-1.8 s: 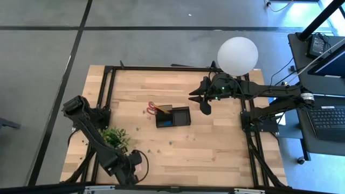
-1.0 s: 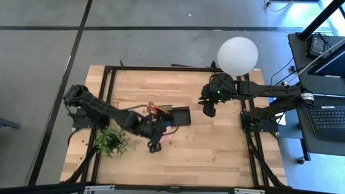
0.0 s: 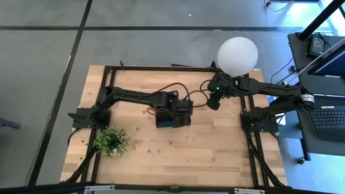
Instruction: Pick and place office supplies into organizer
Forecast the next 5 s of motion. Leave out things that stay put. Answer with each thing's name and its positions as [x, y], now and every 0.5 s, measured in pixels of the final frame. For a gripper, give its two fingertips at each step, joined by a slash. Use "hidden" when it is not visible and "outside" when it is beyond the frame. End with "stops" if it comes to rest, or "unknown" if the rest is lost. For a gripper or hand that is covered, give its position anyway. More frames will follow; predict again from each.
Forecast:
robot's left gripper: [180, 110]/[180, 110] [181, 112]/[181, 112] [181, 115]/[181, 115] [182, 116]/[182, 116] [182, 116]/[182, 116] [183, 115]/[183, 116] [184, 112]/[184, 113] [168, 117]/[168, 121] [164, 128]/[164, 133] [165, 127]/[166, 132] [172, 134]/[172, 139]

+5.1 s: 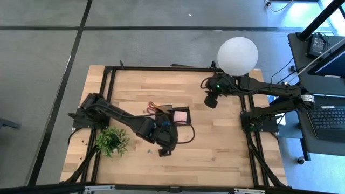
robot's left gripper: [170, 133]/[171, 138] [167, 131]/[167, 136] [169, 139]/[169, 144] [170, 142]/[171, 147] [171, 140]/[172, 145] [171, 138]/[173, 145] [171, 139]/[172, 145] [171, 138]/[172, 145] [171, 138]/[172, 145] [172, 140]/[173, 146] [170, 141]/[171, 147]

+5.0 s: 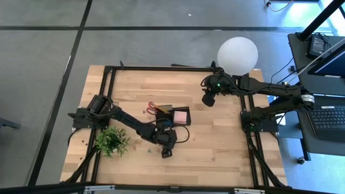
robot's left gripper: [170, 141]/[171, 147] [169, 141]/[170, 147] [168, 141]/[169, 145] [168, 141]/[168, 145] [168, 141]/[168, 144] [169, 142]/[169, 144] [169, 134]/[170, 136] [168, 125]/[168, 127] [170, 125]/[171, 127] [165, 120]/[166, 122] [165, 117]/[166, 119]

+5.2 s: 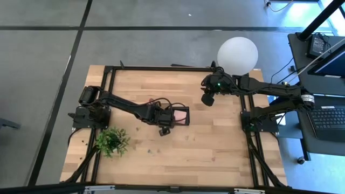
robot's left gripper: [165, 117]/[166, 119] [165, 117]/[166, 120] [167, 127]/[168, 131] [163, 145]/[160, 150] [161, 149]/[159, 154] [160, 149]/[158, 154] stops

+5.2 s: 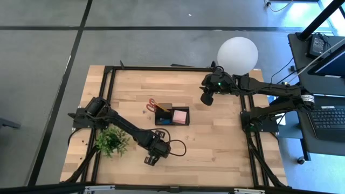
robot's left gripper: [158, 150]/[157, 152] [157, 148]/[156, 150] [164, 131]/[164, 133] [166, 119]/[167, 121] [166, 121]/[166, 123] [166, 118]/[166, 120] [166, 117]/[167, 120] [166, 118]/[167, 121] [164, 136]/[163, 141] [154, 147]/[151, 152] [153, 146]/[150, 153]

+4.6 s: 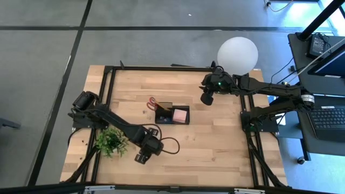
robot's left gripper: [152, 147]/[150, 152] [152, 147]/[150, 154] [151, 148]/[149, 154] [150, 149]/[148, 154] [150, 149]/[148, 153] [150, 149]/[148, 153] [150, 149]/[149, 152] [151, 150]/[150, 152] [156, 140]/[156, 142] [163, 122]/[163, 124] [162, 117]/[163, 119]

